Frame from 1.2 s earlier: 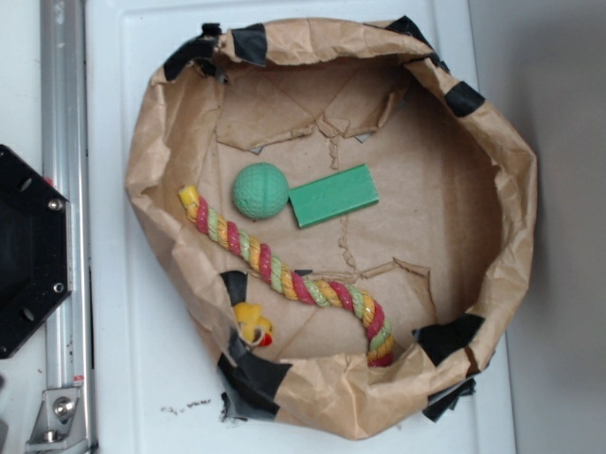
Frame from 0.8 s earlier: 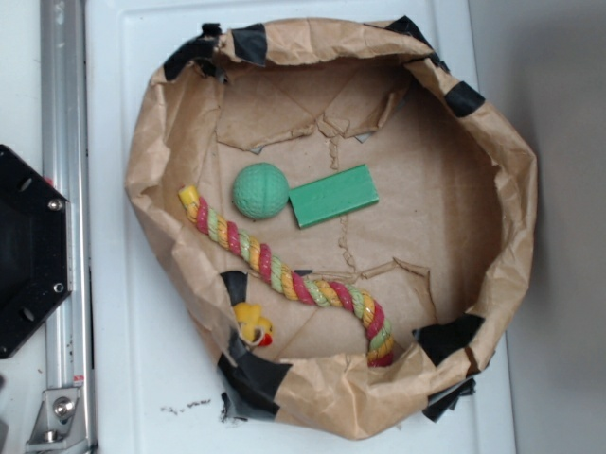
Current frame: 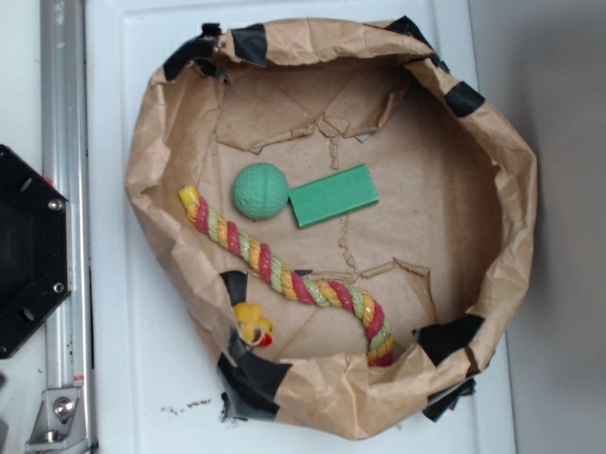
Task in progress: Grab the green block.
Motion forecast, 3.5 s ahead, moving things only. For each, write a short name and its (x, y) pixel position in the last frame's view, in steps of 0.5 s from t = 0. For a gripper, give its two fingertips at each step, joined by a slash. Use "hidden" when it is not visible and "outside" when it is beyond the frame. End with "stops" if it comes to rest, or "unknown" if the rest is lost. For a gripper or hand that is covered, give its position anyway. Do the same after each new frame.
green block: (333, 196) (333, 196) (333, 196) (333, 196) (332, 191) (325, 184) (295, 177) (283, 160)
green ball: (259, 191) (259, 191) (259, 191) (259, 191) (259, 191) (248, 190) (247, 181) (257, 195)
black robot gripper: outside outside (217, 142)/(226, 235) (312, 152)/(324, 232) (336, 158)/(350, 216) (339, 158)/(350, 202) (313, 152)/(318, 200) (302, 135)/(303, 188)

